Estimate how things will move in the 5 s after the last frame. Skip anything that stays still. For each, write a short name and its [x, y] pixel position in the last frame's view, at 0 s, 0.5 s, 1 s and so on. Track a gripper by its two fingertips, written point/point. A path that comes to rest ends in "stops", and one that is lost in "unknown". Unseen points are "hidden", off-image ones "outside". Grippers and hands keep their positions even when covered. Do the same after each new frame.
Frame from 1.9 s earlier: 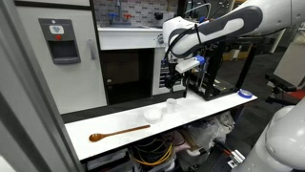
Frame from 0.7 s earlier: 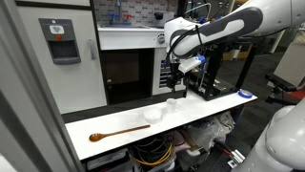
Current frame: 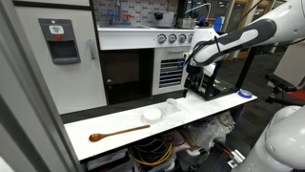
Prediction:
gripper: [190, 84]/[186, 91] [187, 88]/[188, 97] [183, 92]/[185, 101] [183, 92]/[185, 101] [180, 93]/[181, 102] [179, 95]/[181, 104] [182, 97]/[184, 106] [181, 101]/[183, 110] [180, 101]/[181, 110] stops

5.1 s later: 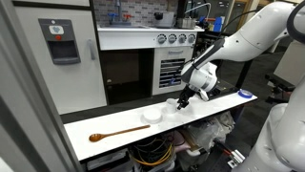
small white plastic cup: [172, 105] [171, 105] [172, 105] [174, 104] [171, 96] [166, 93] [161, 93] [157, 93] [155, 95] [158, 98] [160, 100]
dark beans: hidden hidden hidden [173, 105] [171, 97] [165, 93] [161, 93] [156, 94] [154, 96] hidden hidden
gripper: [179, 103]/[179, 109] [178, 106]/[178, 107] [178, 105]/[178, 106] [179, 103]/[180, 104] [178, 93]/[178, 94] [171, 88]/[171, 89] [167, 87]/[168, 88] [162, 87]/[163, 88] [159, 89]/[159, 90] [162, 92]/[163, 92] [163, 94]/[163, 94]

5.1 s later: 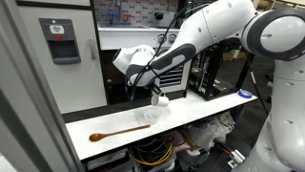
dark beans: hidden hidden hidden [159, 104] [159, 104] [158, 104] [159, 103] [160, 103] [160, 104] [155, 112] [153, 115]

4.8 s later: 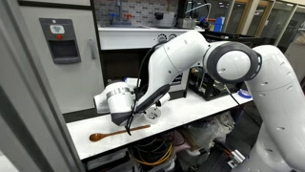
gripper: [158, 93]/[158, 93] [157, 93]/[158, 93] [157, 92]/[158, 92] [156, 91]/[157, 91] [155, 90]/[156, 90] [154, 90]/[155, 90] [154, 90]/[155, 90] [154, 90]/[155, 90] [154, 90]/[155, 90] [154, 87]/[155, 87] [159, 86]/[160, 86]

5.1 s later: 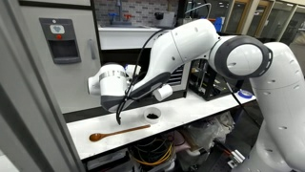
small white plastic cup: [163, 93] [162, 92] [160, 92] [159, 93] [157, 91] [160, 93] [162, 93] [168, 93] [174, 94] [176, 97] [175, 101]
gripper: [160, 86]/[160, 86] [163, 83]/[164, 84] [163, 85]/[163, 86] [163, 88]/[163, 90] [162, 88]/[162, 89] [167, 91]/[166, 92] [169, 92]/[169, 93] [177, 93]/[177, 94] [183, 94]/[183, 95] [182, 92]/[182, 93] [181, 98]/[181, 99]

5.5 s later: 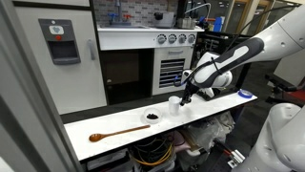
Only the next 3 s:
small white plastic cup: [175, 105] [174, 107] [172, 107] [171, 109] stops
gripper: [181, 104]/[181, 104] [180, 105]/[180, 106] [179, 106]/[179, 107] [178, 108]/[178, 110] [179, 107]/[179, 113] [187, 103]/[186, 112] [195, 90]/[194, 100]

